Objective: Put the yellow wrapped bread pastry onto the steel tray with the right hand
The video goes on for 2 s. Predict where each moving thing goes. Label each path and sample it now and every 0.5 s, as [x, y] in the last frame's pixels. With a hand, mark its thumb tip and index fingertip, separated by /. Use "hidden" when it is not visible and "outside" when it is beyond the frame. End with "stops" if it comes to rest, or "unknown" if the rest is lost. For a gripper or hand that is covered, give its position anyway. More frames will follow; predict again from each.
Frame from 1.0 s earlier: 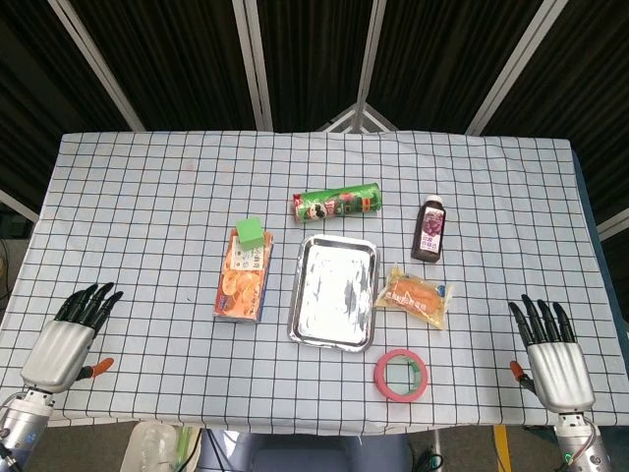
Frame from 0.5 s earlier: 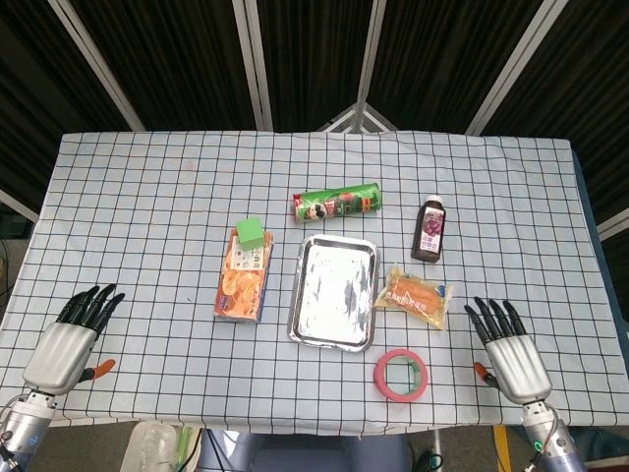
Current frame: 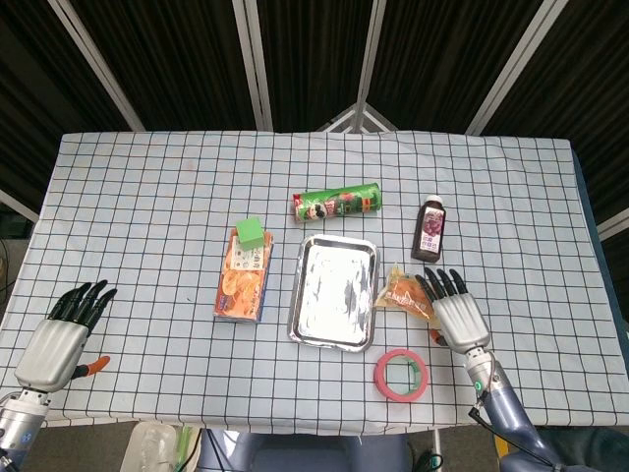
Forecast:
yellow wrapped bread pastry: [415, 298] [413, 304] [408, 303] [364, 295] [337, 294]
right robot hand: [430, 330]/[417, 275] [421, 325]/[409, 282] [412, 320]/[401, 281] [371, 312]/[357, 271] [341, 307]/[324, 256]

